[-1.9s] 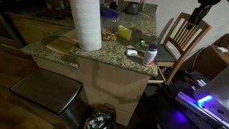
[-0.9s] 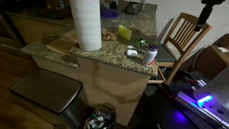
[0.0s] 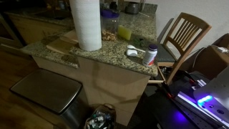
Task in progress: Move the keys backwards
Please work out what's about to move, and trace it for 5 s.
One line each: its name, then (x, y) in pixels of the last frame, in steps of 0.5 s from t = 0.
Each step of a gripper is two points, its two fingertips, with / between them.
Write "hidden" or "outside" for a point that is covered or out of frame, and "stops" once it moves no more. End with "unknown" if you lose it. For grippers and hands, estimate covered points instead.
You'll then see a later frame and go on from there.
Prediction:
gripper: outside outside outside (163, 15)/(163, 20) (162, 16)/(161, 21) (153, 27)/(149, 32) (152, 28)/(148, 32) (151, 27)/(146, 31) (151, 29)/(146, 32) (156, 31)/(149, 34) (151, 21)/(143, 26)

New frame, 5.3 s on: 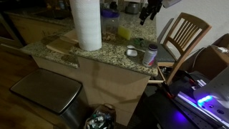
gripper: (151, 19)/(142, 24) (160, 12)/(153, 14) (167, 8)/(158, 10) (161, 29)/(152, 32) (155, 34)/(147, 36) (153, 36)/(144, 39) (151, 39)/(141, 42) (149, 40)/(144, 42) (147, 42)/(146, 42) (149, 41)/(144, 42) (149, 40)/(141, 43)

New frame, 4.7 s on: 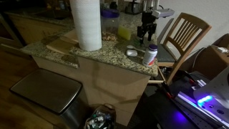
bunch of keys: (142, 43) (142, 43) (141, 42) (141, 42) (143, 42) (141, 41) (147, 17) (148, 15) (142, 22) (138, 26) hidden
green plastic lid: (139, 42) (139, 42) (139, 42) (140, 42) (147, 42) (149, 43) stops
gripper: (149, 41)/(142, 43) (148, 37)/(139, 40) (148, 36)/(139, 39) (145, 39)/(140, 40) (142, 39)/(142, 39) (140, 38)/(140, 38) (149, 11)/(148, 11) (151, 8)/(150, 8) (144, 18)/(144, 18) (140, 21)/(140, 21) (132, 25)/(132, 25)

